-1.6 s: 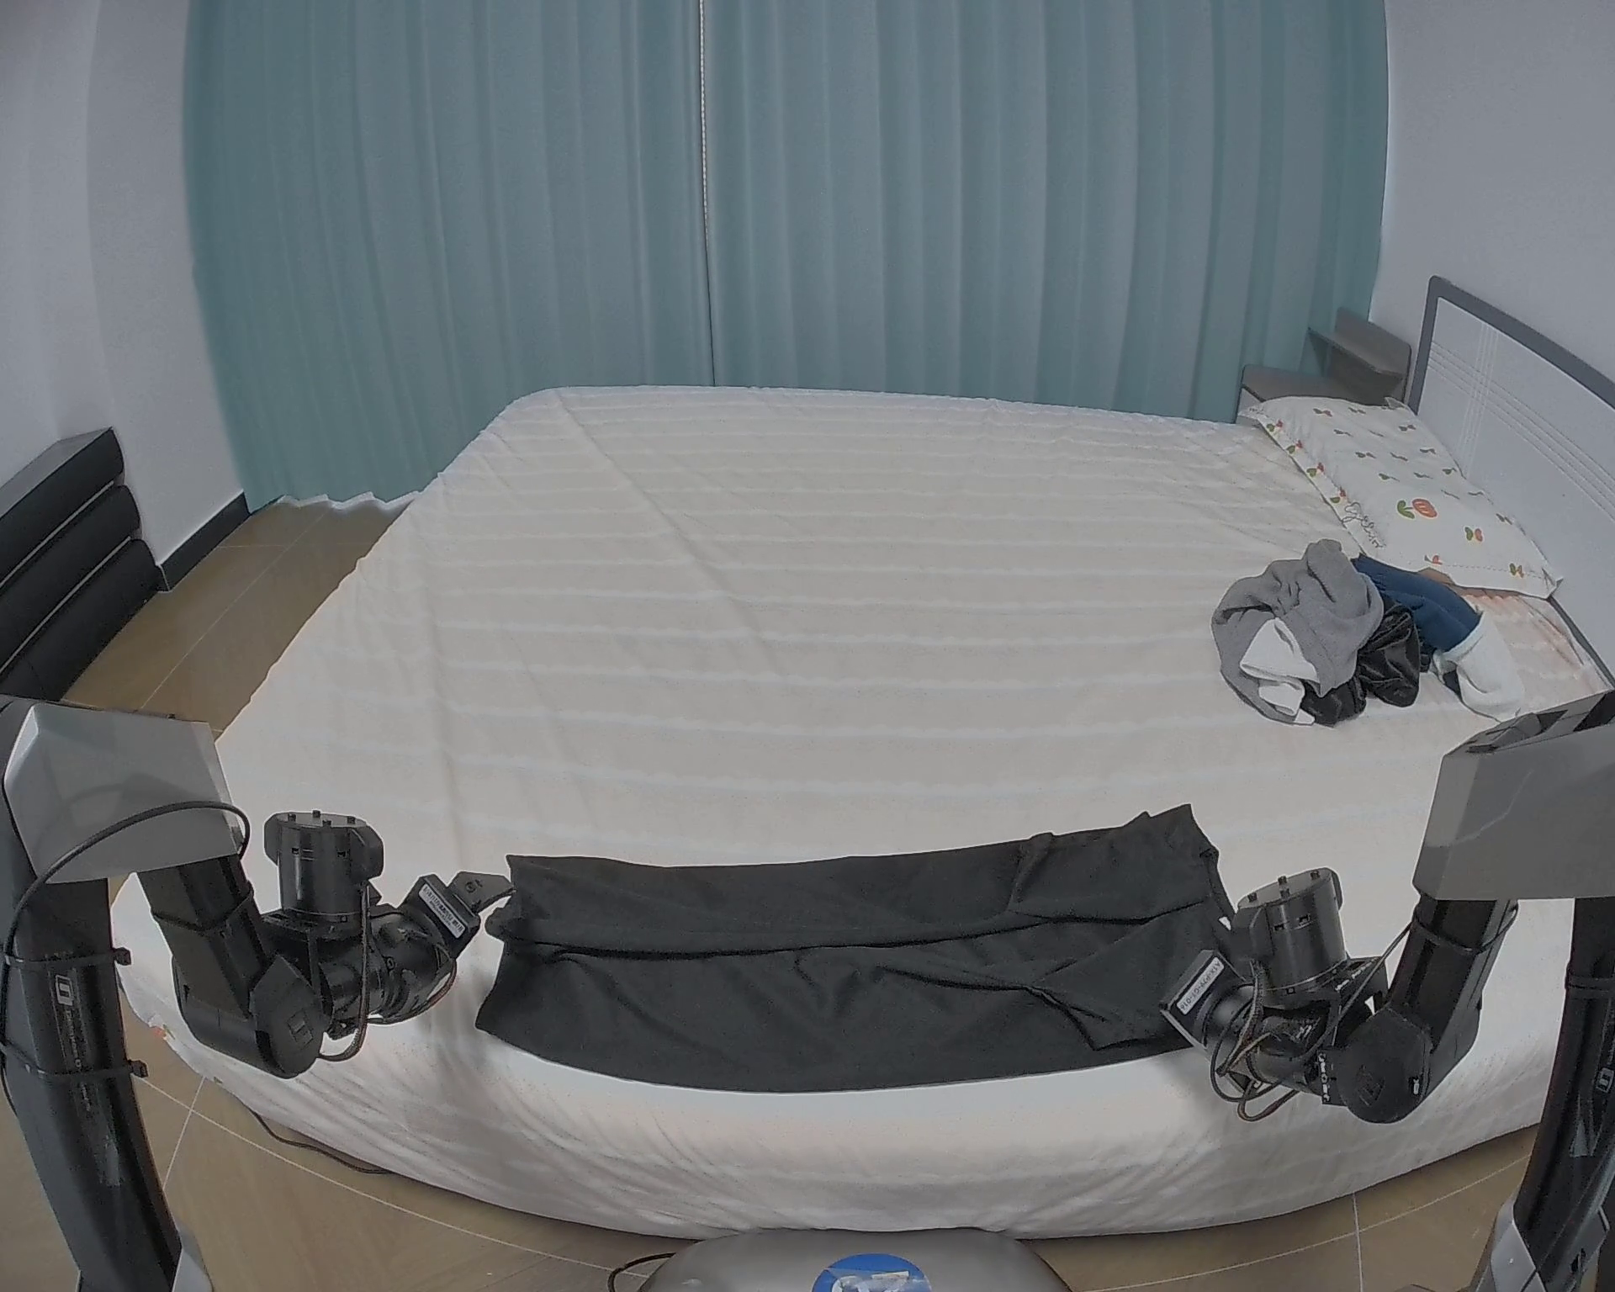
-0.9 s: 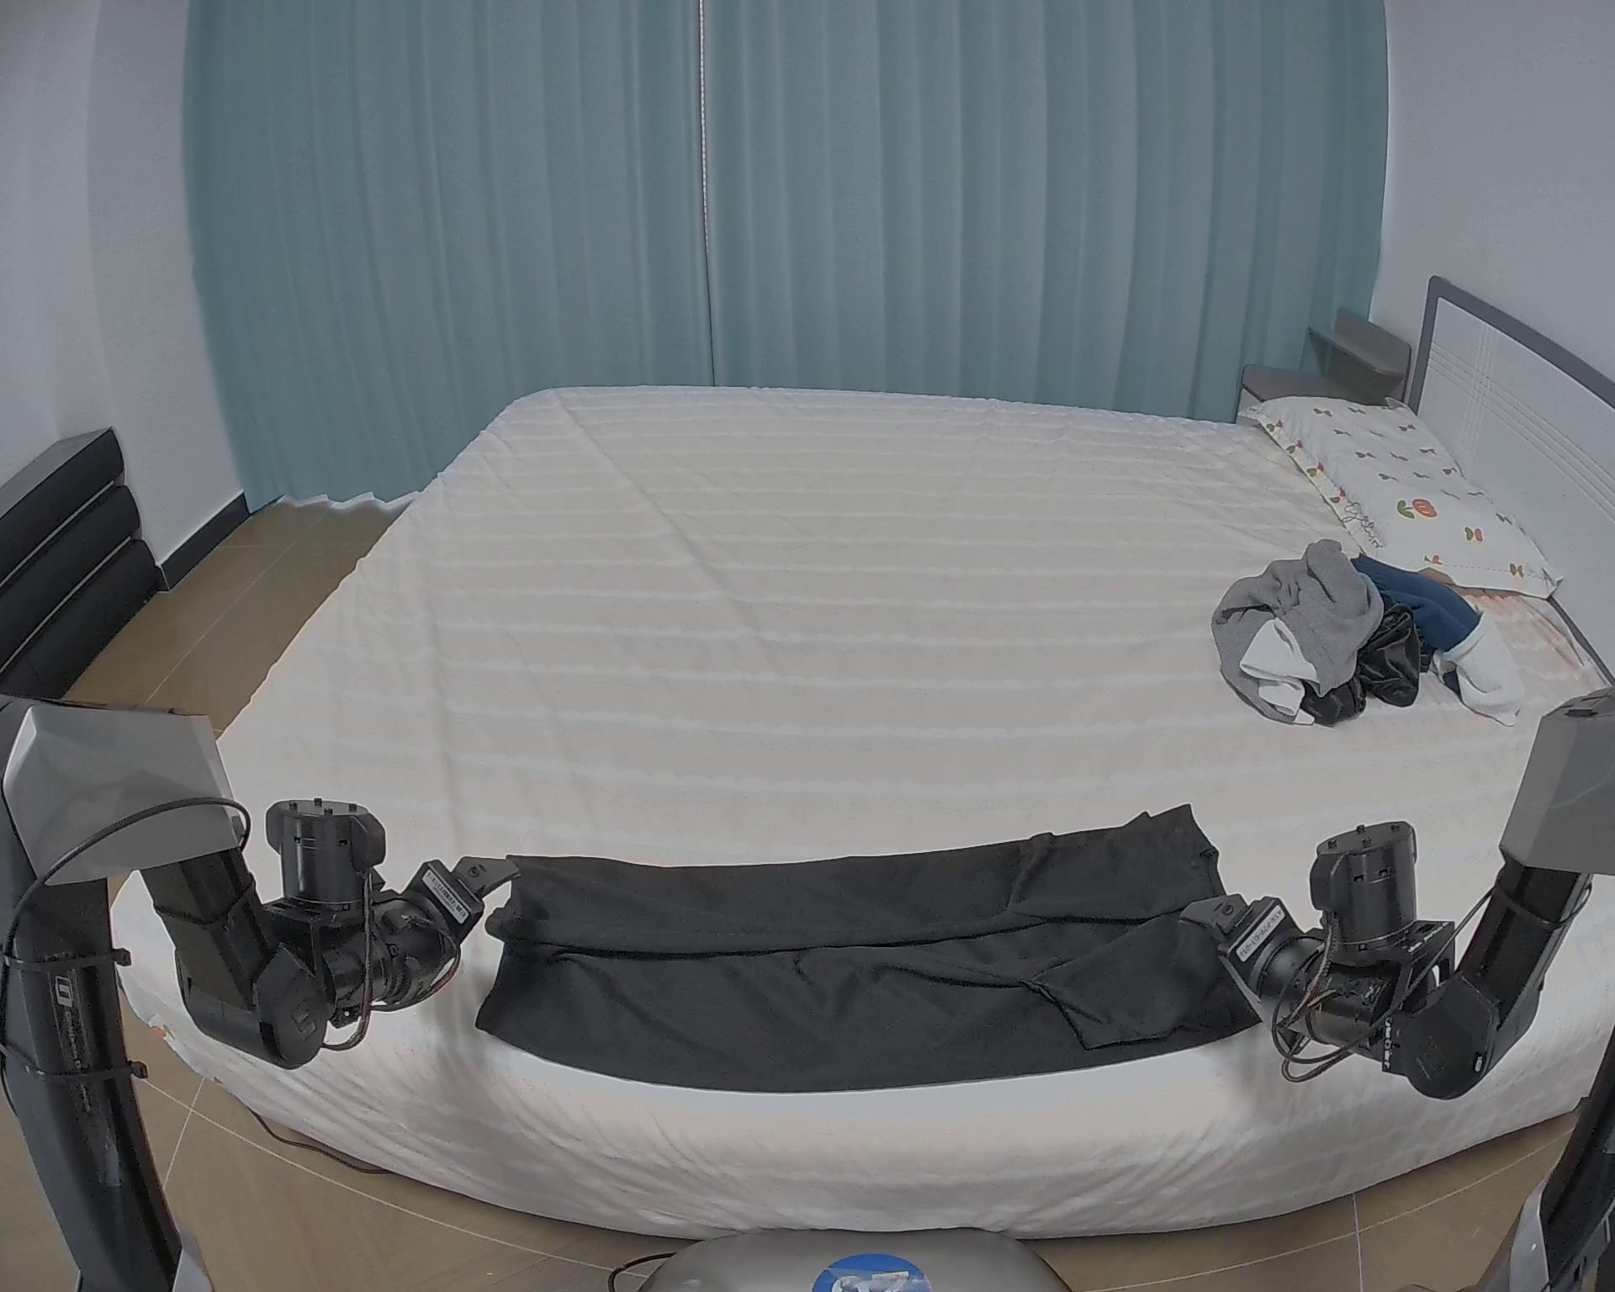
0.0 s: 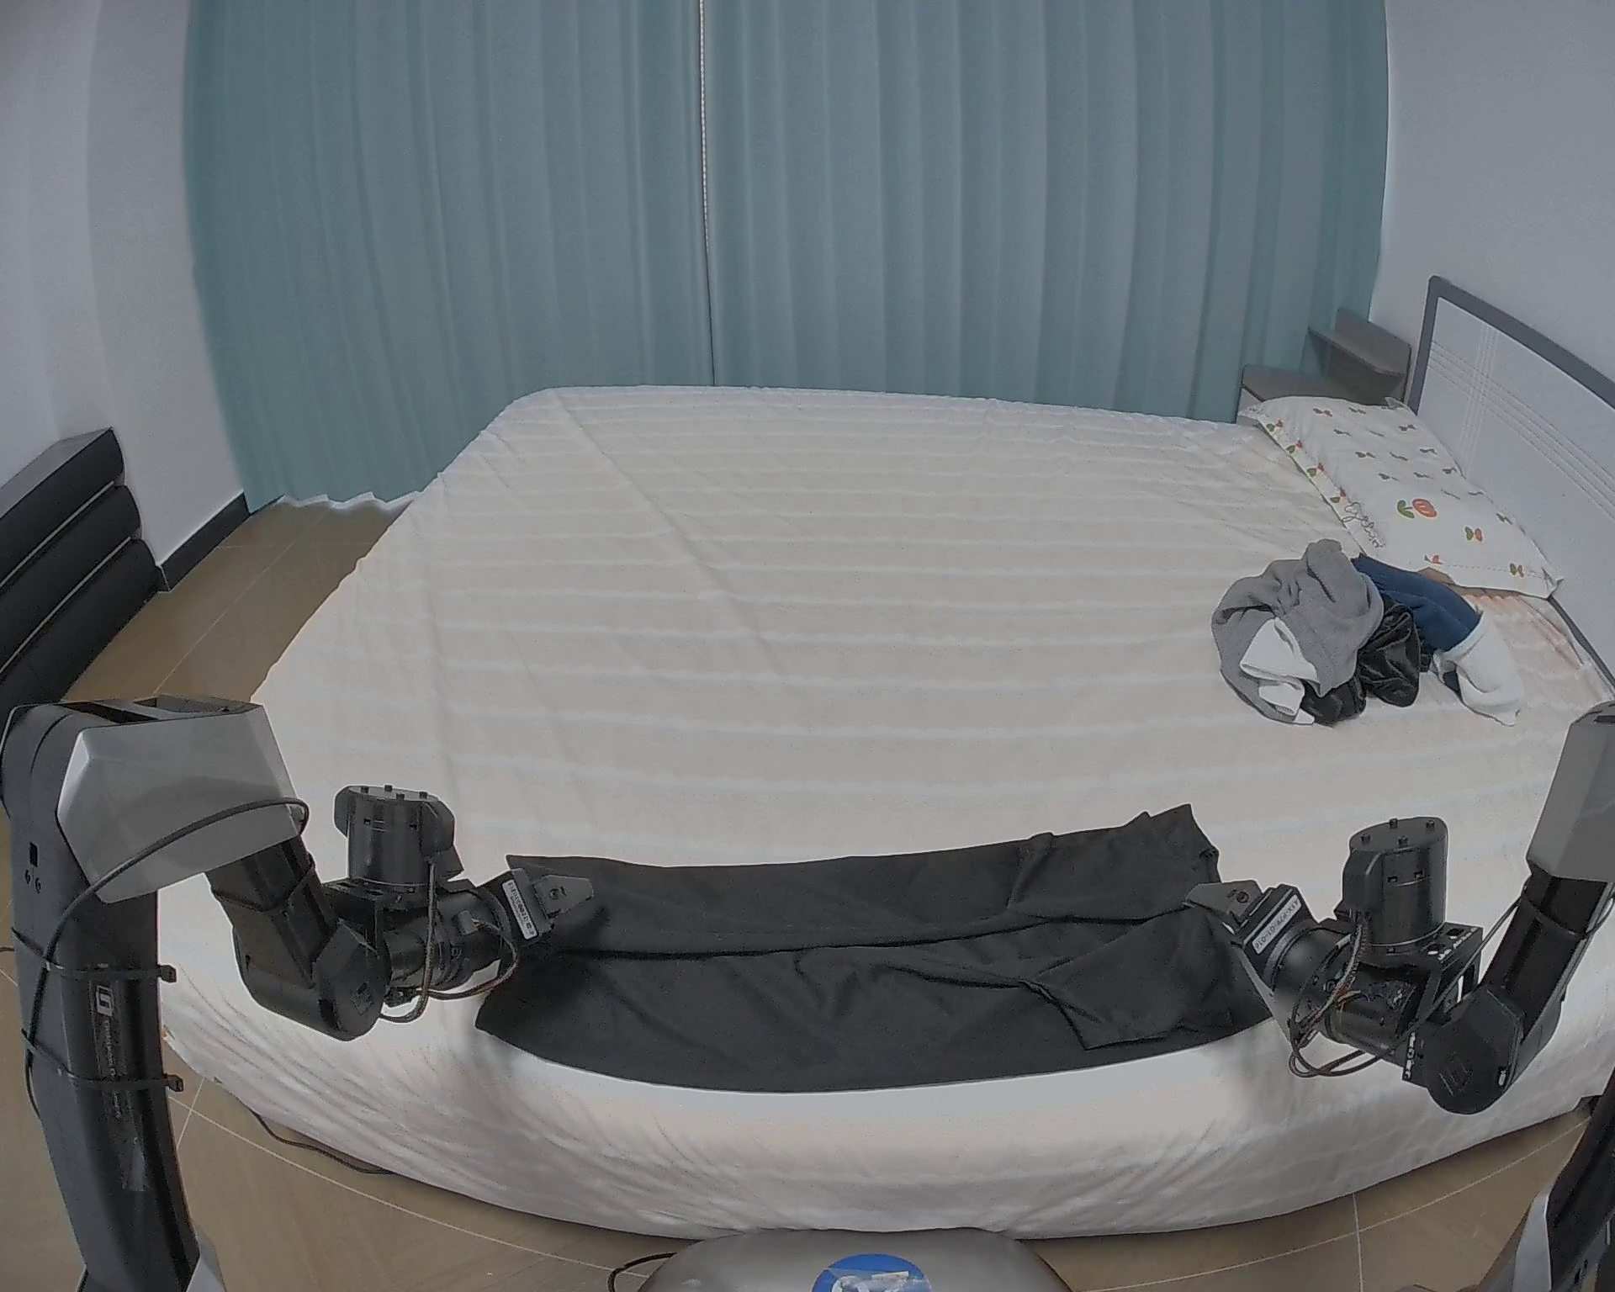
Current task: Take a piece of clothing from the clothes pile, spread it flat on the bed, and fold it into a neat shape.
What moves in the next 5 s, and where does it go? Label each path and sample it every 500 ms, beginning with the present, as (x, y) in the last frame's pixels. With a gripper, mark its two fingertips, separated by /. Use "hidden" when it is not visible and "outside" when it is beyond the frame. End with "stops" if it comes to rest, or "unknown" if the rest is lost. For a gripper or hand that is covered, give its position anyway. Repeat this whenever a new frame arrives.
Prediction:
robot's left gripper: (501, 927)/(586, 887) (502, 935)/(591, 901) (530, 925)/(568, 911) (526, 913)/(533, 910) (488, 887)/(494, 884) (505, 899)/(511, 896) (512, 909)/(519, 906) (475, 928)/(551, 888) (490, 924)/(573, 893) (512, 938)/(582, 917) (519, 924)/(526, 922)

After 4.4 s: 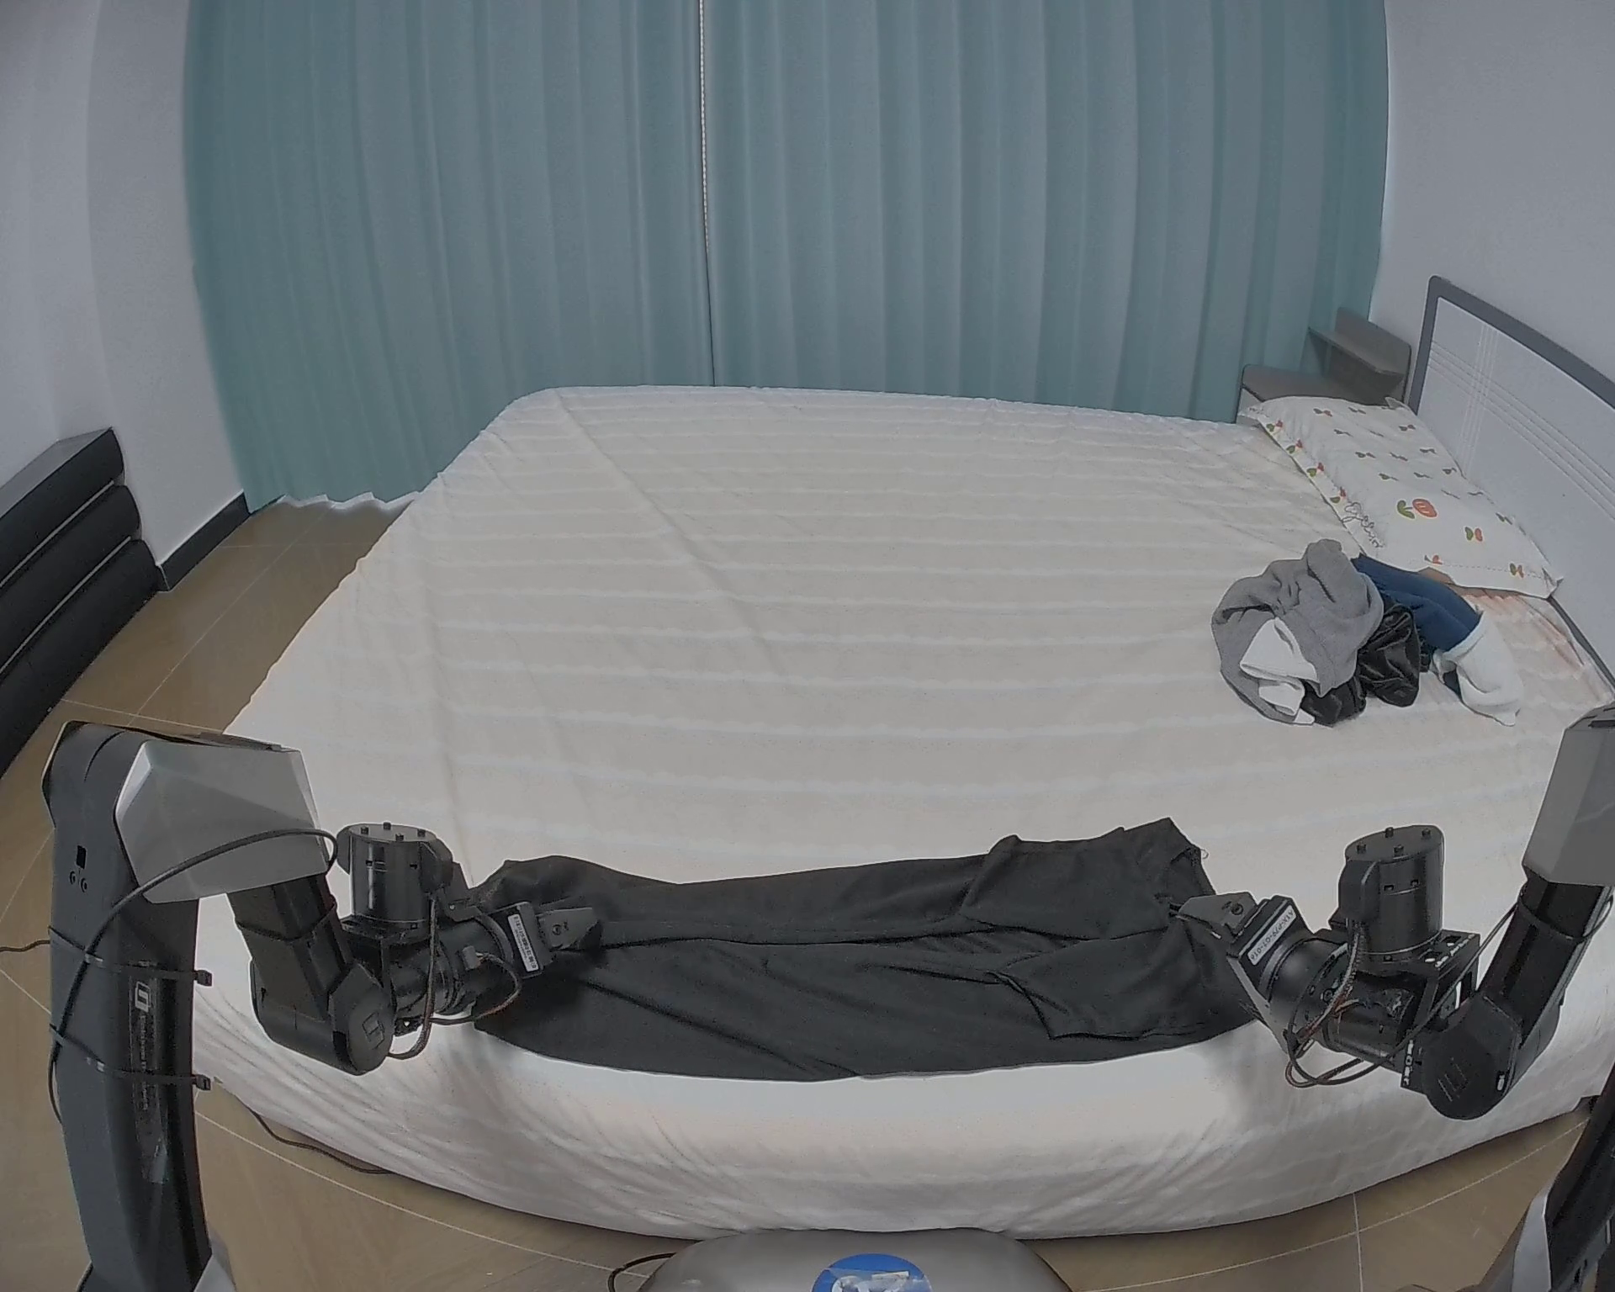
black trousers: (865, 959) (855, 960) (845, 961) (835, 961) (837, 943) (835, 915) (816, 913) (766, 914) (705, 920) (675, 929) (669, 931)
robot's left gripper: (505, 939)/(589, 914) (527, 927)/(533, 925) (479, 893)/(484, 890) (454, 885)/(460, 883) (454, 879)/(459, 876) (502, 847)/(507, 844) (555, 835)/(561, 831) (673, 804)/(681, 801) (750, 826)/(758, 824) (726, 862)/(824, 818) (665, 856)/(763, 784)

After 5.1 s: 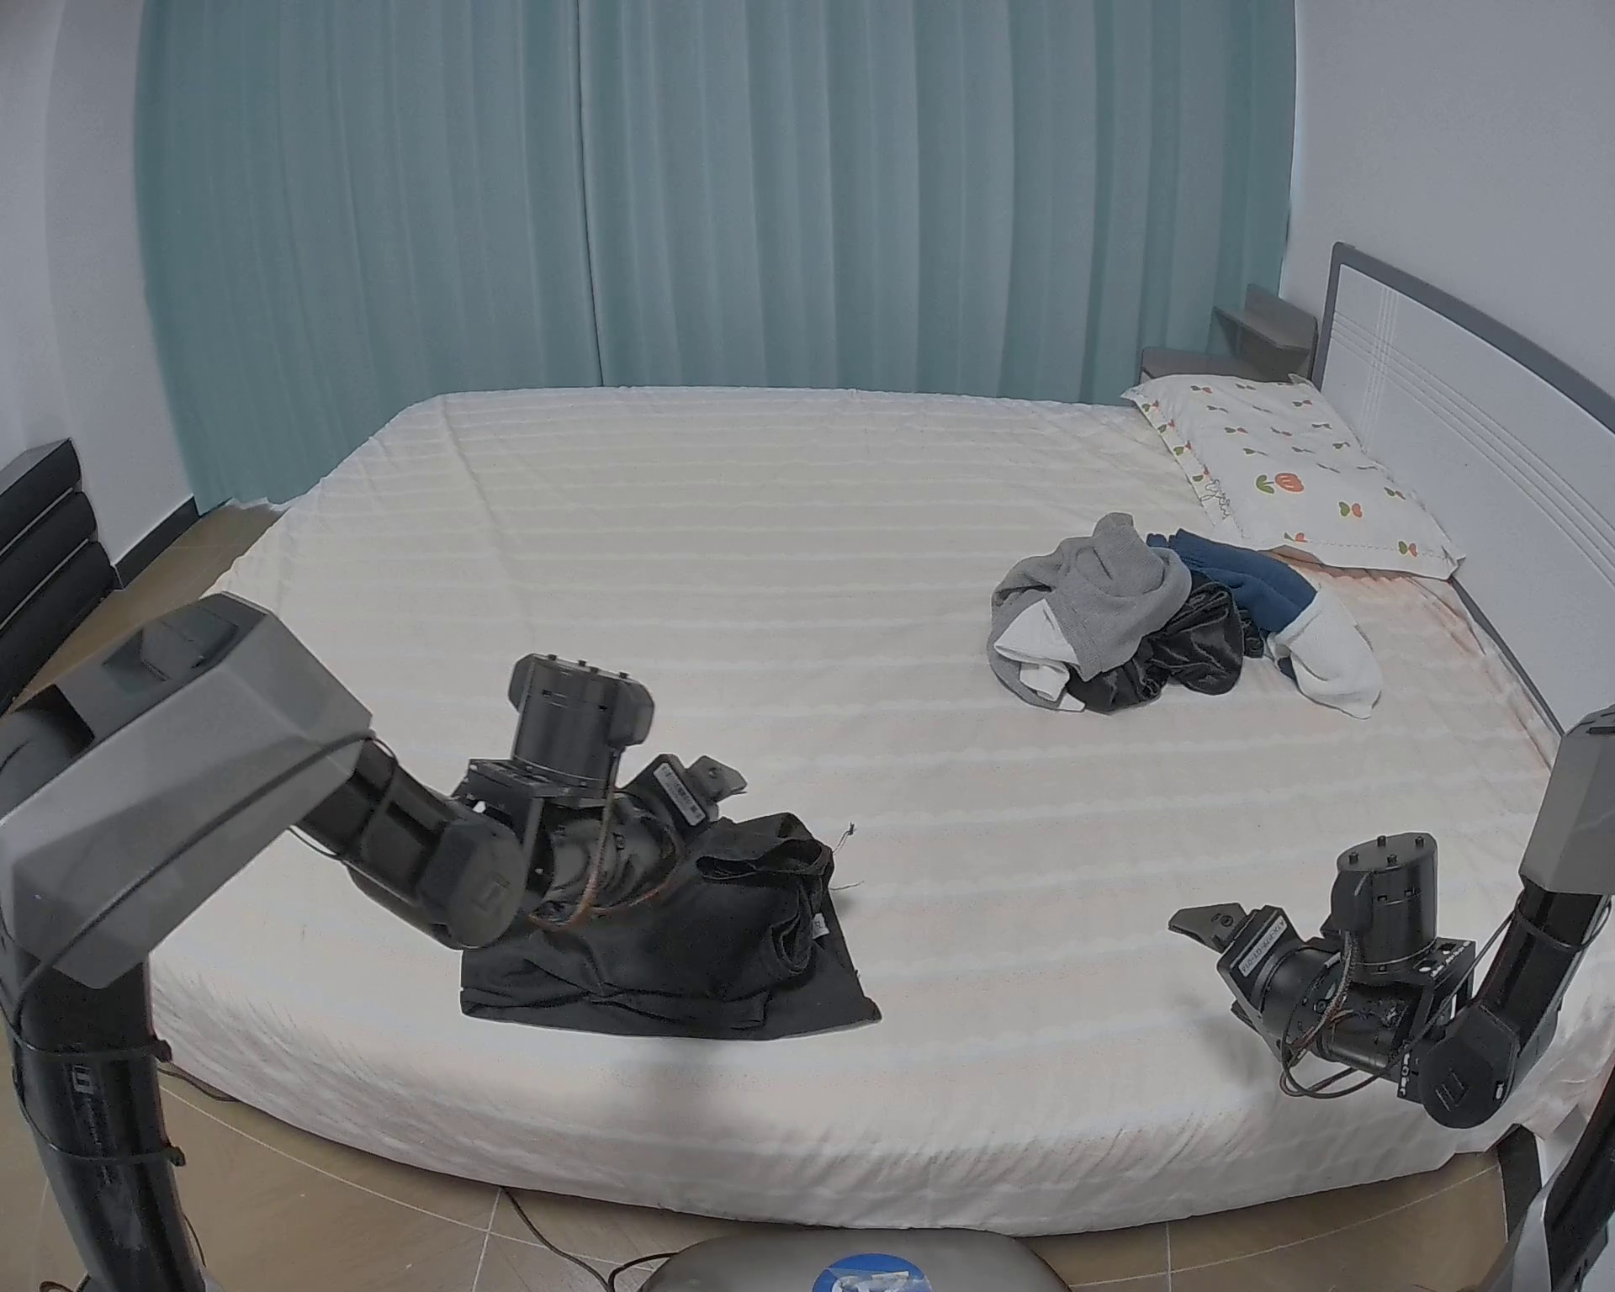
black trousers: (669, 931) (723, 933) (776, 935) (820, 942) (864, 950) (891, 953) stops
robot's left gripper: (641, 861)/(731, 782) (534, 861)/(589, 761) (502, 889)/(549, 792) (508, 913)/(551, 814) stops
robot's right gripper: (1182, 910)/(1239, 994) (1113, 921)/(1191, 985) (1018, 854)/(1108, 917) (943, 870)/(1039, 927) (869, 863)/(971, 916) (852, 849)/(952, 897) (951, 786)/(1039, 840) (990, 779)/(1075, 833) (991, 792)/(1043, 825) (1047, 803)/(1052, 805) (1015, 797)/(1092, 850)

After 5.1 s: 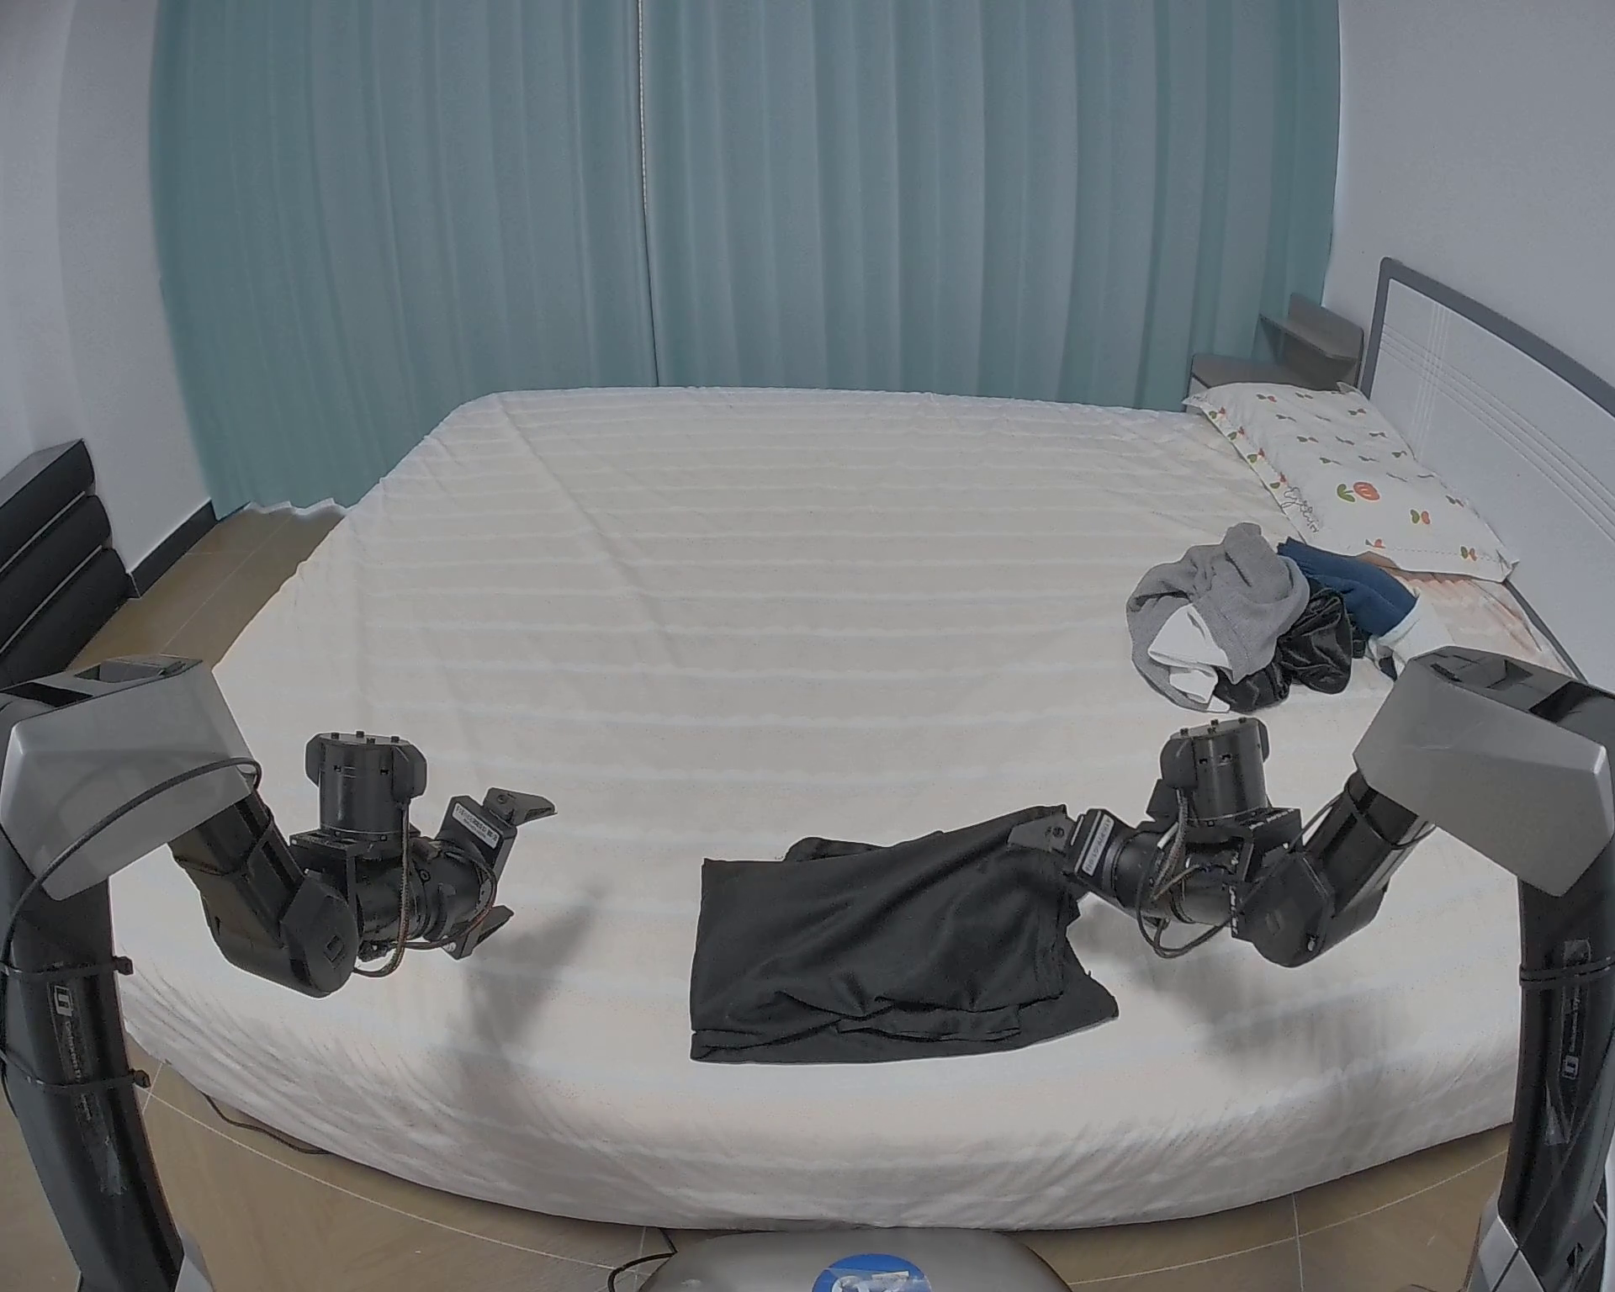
black trousers: (898, 946) (898, 946) (898, 946) (899, 947) (901, 949) (901, 949) (905, 977) stops
robot's right gripper: (1020, 823)/(1098, 873) (994, 888)/(1075, 925) (1024, 941)/(1030, 943) (1071, 946)/(1075, 947) (1101, 980)/(1106, 981) (1056, 956)/(1141, 970) (1040, 839)/(1118, 878) (1038, 846)/(1059, 858) (1065, 842)/(1069, 844) (1050, 825)/(1101, 860) (1053, 914)/(1127, 953)

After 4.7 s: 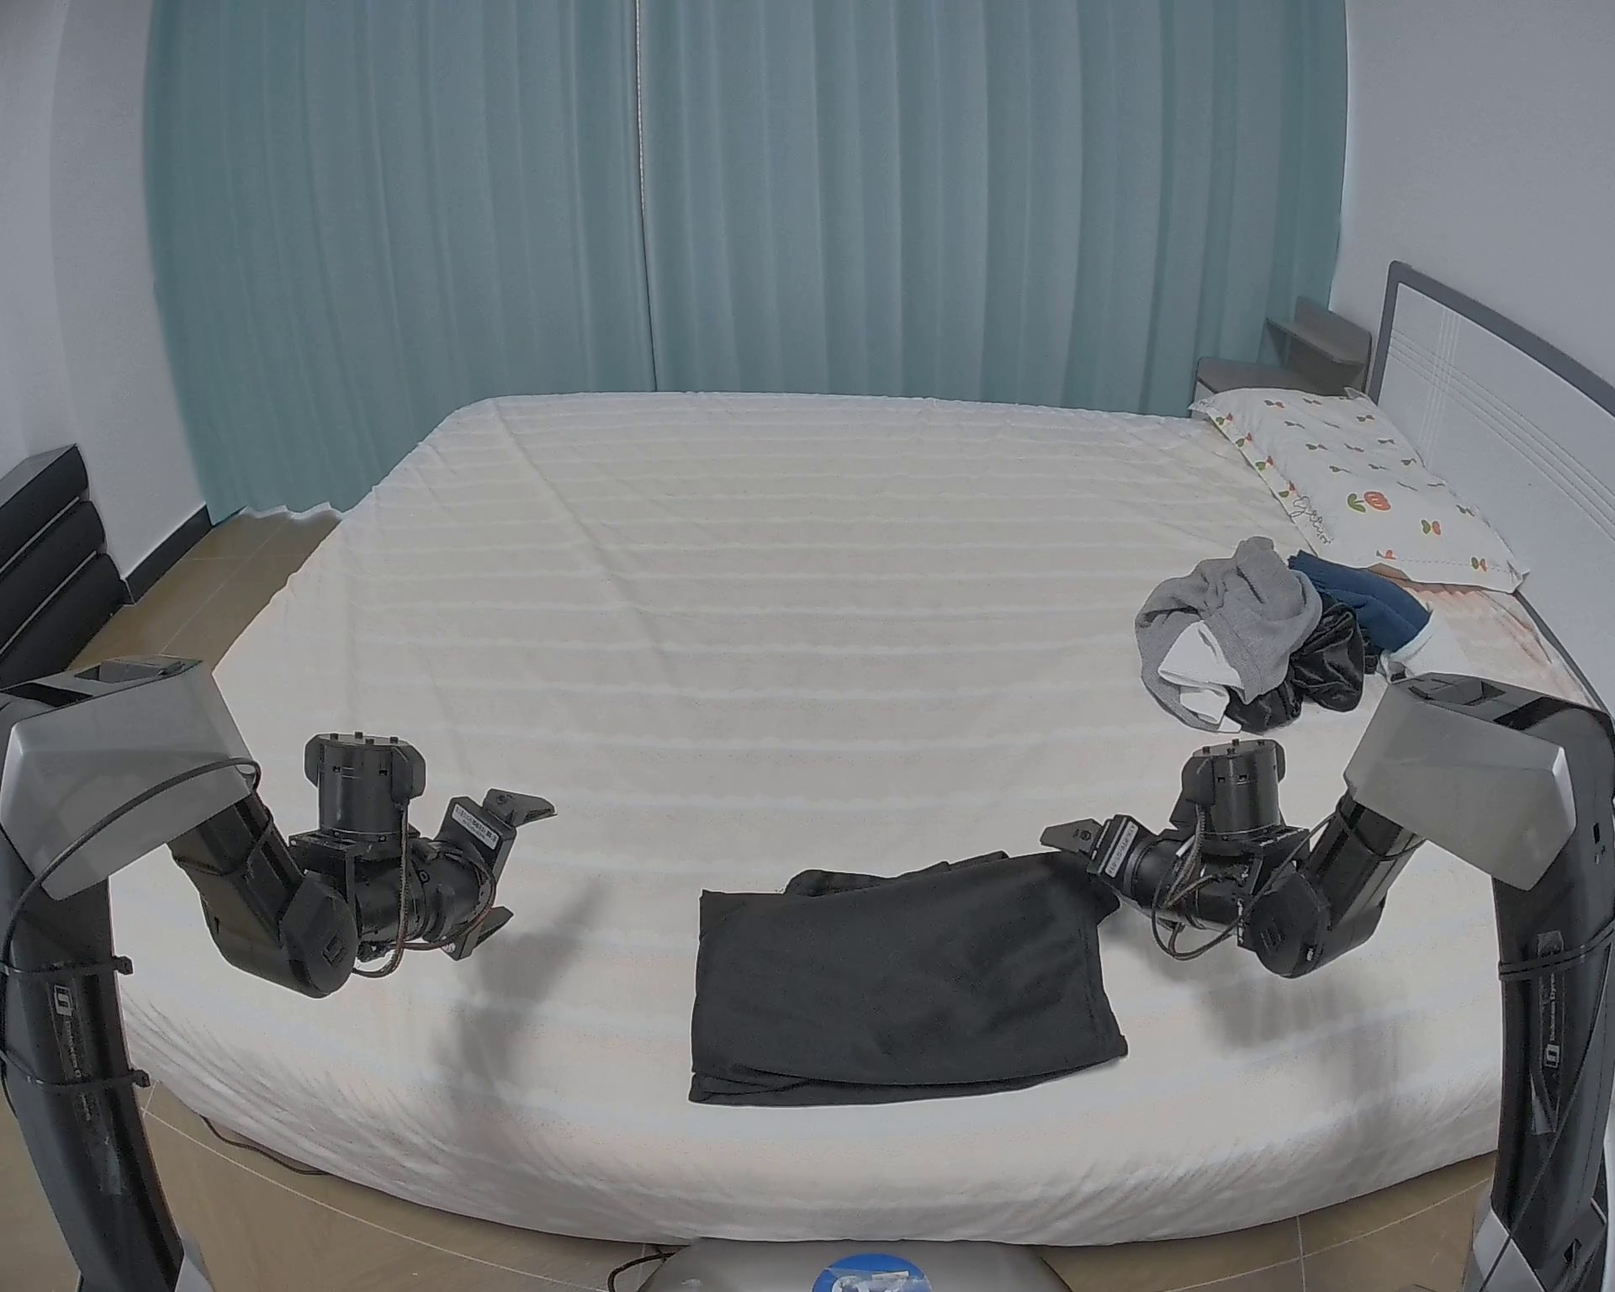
black trousers: (906, 984) (906, 984) (906, 985) (908, 986) (908, 987) (906, 987) (865, 990) (805, 997) (770, 1002) stops
robot's left gripper: (509, 907)/(550, 808) (510, 908)/(550, 809) (510, 907)/(549, 807) (510, 907)/(550, 807) (510, 907)/(549, 807) (511, 906)/(552, 807) (557, 935)/(608, 839) (562, 975)/(638, 904) (565, 972)/(650, 926) (547, 998)/(635, 955) (553, 999)/(640, 955)
robot's right gripper: (1049, 825)/(1121, 875) (1044, 960)/(1122, 984) (1098, 1016)/(1103, 1016) (1113, 1026)/(1118, 1026) (1099, 973)/(1180, 993) (1203, 913)/(1276, 975) (1217, 922)/(1287, 987) (1211, 934)/(1283, 996) stops

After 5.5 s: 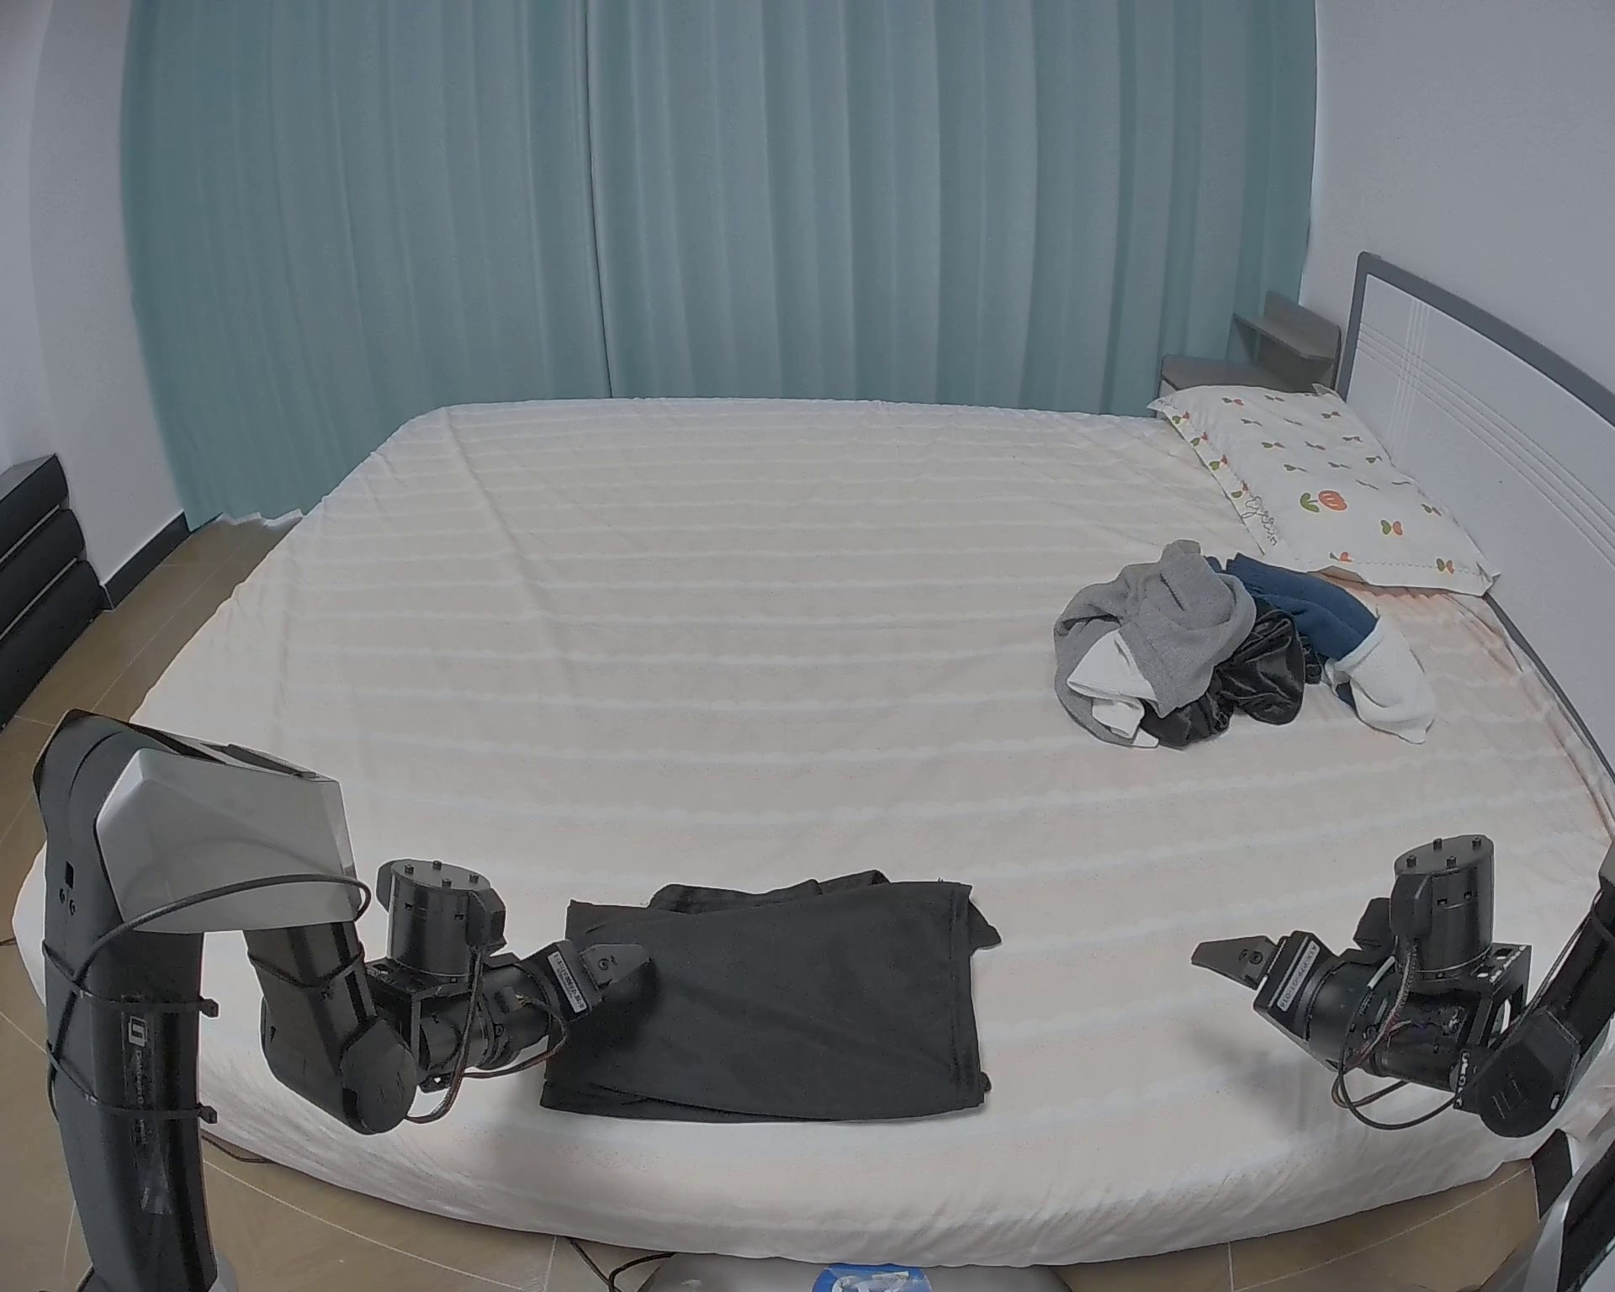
robot's left gripper: (555, 998)/(641, 953) (593, 969)/(599, 966) (585, 963)/(590, 959) (582, 958)/(587, 955) (573, 959)/(579, 955) (564, 958)/(570, 954) (566, 961)/(571, 957) (528, 977)/(604, 916) (573, 910)/(647, 849) (601, 933)/(683, 885) (612, 901)/(617, 898)
robot's right gripper: (1204, 941)/(1277, 1002) (1202, 946)/(1275, 1006) (1202, 947)/(1275, 1007) (1202, 947)/(1275, 1007) (1201, 949)/(1275, 1009) (1202, 949)/(1275, 1009) (1200, 952)/(1273, 1011) (1173, 945)/(1249, 1003) (1085, 890)/(1164, 948) (1011, 883)/(1093, 937) (976, 874)/(1059, 926)

